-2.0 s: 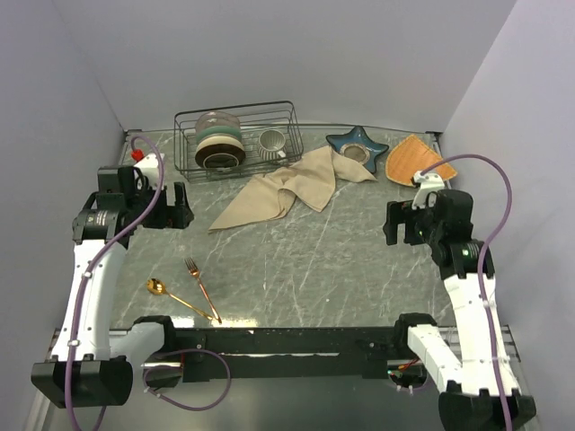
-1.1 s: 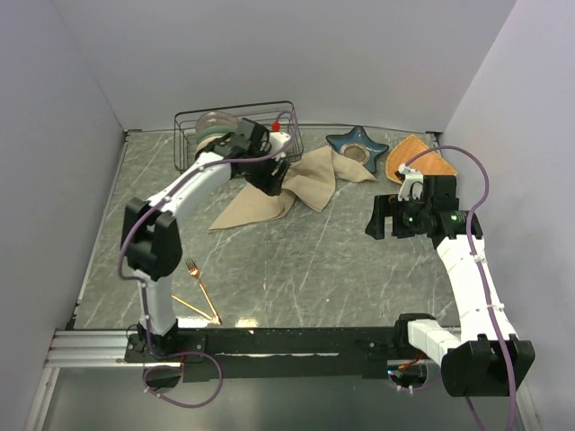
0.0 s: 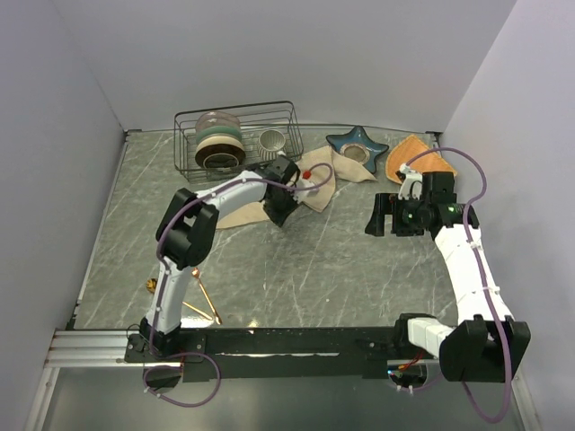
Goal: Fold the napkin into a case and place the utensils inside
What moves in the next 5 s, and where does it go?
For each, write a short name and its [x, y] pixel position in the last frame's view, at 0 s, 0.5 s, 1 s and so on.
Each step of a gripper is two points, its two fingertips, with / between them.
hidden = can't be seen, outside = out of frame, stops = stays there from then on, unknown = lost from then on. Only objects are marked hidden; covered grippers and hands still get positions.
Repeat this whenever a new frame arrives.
beige cloth napkin: [291, 188] [291, 188] [292, 189] [302, 213] [303, 223] [303, 228] [303, 228] [303, 228] [303, 228] [302, 229] [299, 234]
robot's left gripper: [282, 226]/[282, 226] [288, 213]/[301, 228] [271, 211]/[280, 218] [294, 260]/[296, 263] [322, 208]/[333, 222] [325, 213]/[336, 224] [312, 218]/[323, 227] [311, 216]/[322, 225] [306, 215]/[317, 223] [285, 211]/[297, 219] [307, 207]/[319, 215]
robot's right gripper: [367, 230]/[393, 230] [365, 230]/[389, 233] [365, 228]/[390, 232] [369, 229]/[391, 236] [380, 233]/[391, 240] [376, 224]/[381, 229] [370, 224]/[374, 226] [365, 221]/[370, 224] [361, 224]/[361, 224] [342, 201]/[342, 201] [327, 201]/[327, 201]

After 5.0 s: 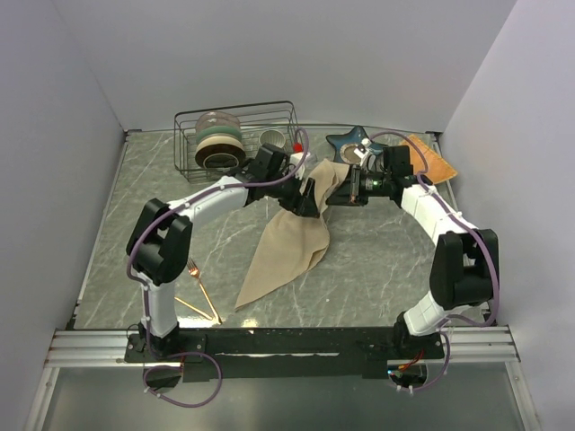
beige cloth napkin: [298, 234] [298, 234] [298, 234] [301, 234] [308, 232] [319, 268] [333, 259] [330, 261] [325, 267] stops
robot's left gripper: [307, 208]/[319, 215] [314, 204]/[324, 211] [315, 204]/[324, 210] [305, 203]/[306, 203] [241, 190]/[241, 190] [212, 243]/[212, 243] [225, 265]/[225, 265] [236, 277]/[236, 297] [336, 198]/[348, 214] [344, 206]/[358, 218] [346, 215]/[360, 228]
robot's right gripper: [326, 202]/[326, 202] [325, 204]/[325, 204] [322, 205]/[322, 205] [327, 209]/[327, 209] [400, 227]/[400, 227] [433, 241]/[433, 241] [441, 183]/[441, 183] [412, 209]/[412, 209] [408, 219]/[408, 219] [407, 224]/[407, 224] [407, 224]/[407, 224]

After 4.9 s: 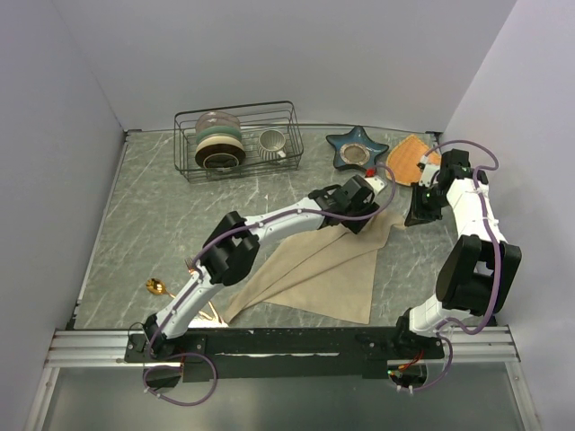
beige cloth napkin: [323, 268] [323, 268] [323, 268] [323, 268] [323, 267] [323, 264] [323, 258] [323, 252] [319, 204] [317, 193] [316, 219]
robot's left gripper: [346, 212]/[360, 225] [345, 217]/[355, 226] [342, 213]/[352, 221] [349, 213]/[360, 224] [345, 217]/[355, 228] [329, 203]/[329, 203] [318, 191]/[318, 191] [287, 171]/[287, 171] [254, 134]/[254, 134] [193, 150]/[193, 150] [186, 152]/[186, 152]
robot's right gripper: [407, 224]/[407, 224] [409, 224]/[409, 224] [409, 224]/[409, 224] [409, 224]/[409, 224] [410, 224]/[410, 224] [409, 223]/[409, 223] [407, 219]/[407, 219] [409, 215]/[409, 215] [424, 141]/[424, 141] [450, 157]/[450, 157] [464, 156]/[464, 156]

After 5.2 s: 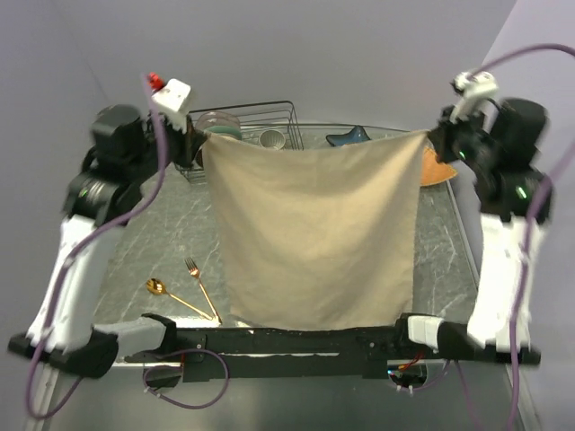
beige cloth napkin: [315, 232] [306, 220] [303, 216] [306, 233] stops
robot's left gripper: [205, 134]/[205, 134] [216, 151]/[216, 151] [217, 180]/[217, 180] [223, 239]/[223, 239] [227, 248]/[227, 248] [234, 264]/[234, 264] [231, 264]/[231, 264] [230, 266]/[230, 266] stops
robot's right gripper: [431, 132]/[431, 132] [385, 141]/[385, 141] [381, 164]/[381, 164] [382, 215]/[382, 215] [388, 221]/[388, 221] [385, 237]/[385, 237] [386, 239]/[386, 239] [387, 245]/[387, 245] [385, 250]/[385, 250] [388, 249]/[388, 249] [386, 257]/[386, 257]

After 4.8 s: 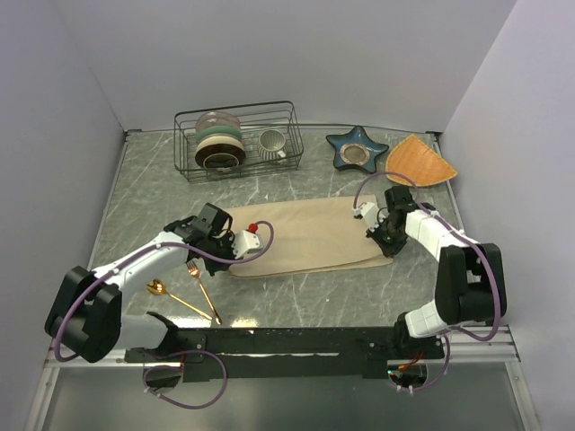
robot's left gripper: [227, 269]/[227, 269] [227, 270]/[227, 270] [228, 269]/[228, 269] [226, 263]/[230, 279] [233, 256]/[239, 271] [227, 267]/[229, 273] [213, 222]/[223, 235] [236, 205]/[257, 214] [253, 199]/[269, 196] [270, 218]/[284, 205] [245, 206]/[257, 190]
robot's right gripper: [386, 255]/[386, 255] [388, 255]/[388, 255] [389, 254]/[389, 254] [389, 257]/[395, 250] [382, 243]/[388, 237] [382, 264]/[385, 261] [371, 246]/[375, 242] [348, 217]/[353, 215] [316, 200]/[332, 201] [295, 207]/[309, 214] [295, 214]/[310, 219]

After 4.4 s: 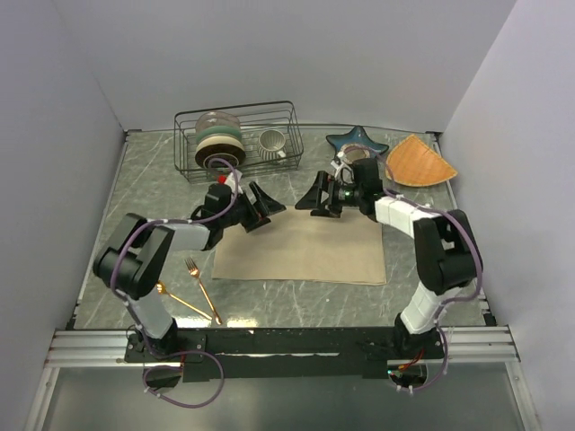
robot's left gripper: [270, 219]/[284, 207] [255, 207]/[267, 192] [237, 206]/[248, 190] [237, 208]/[248, 192] [234, 208]/[245, 192] [229, 207]/[240, 191] [230, 203]/[244, 188] [209, 181]/[233, 178] [207, 188]/[231, 187] stops
robot's right gripper: [297, 206]/[311, 212] [295, 214]/[310, 220] [292, 212]/[307, 217] [261, 203]/[272, 211] [300, 199]/[309, 209] [338, 203]/[346, 215] [355, 205]/[366, 218] [380, 220]/[389, 223] [375, 244]/[385, 247] [378, 249]/[380, 249] [393, 233]/[393, 233]

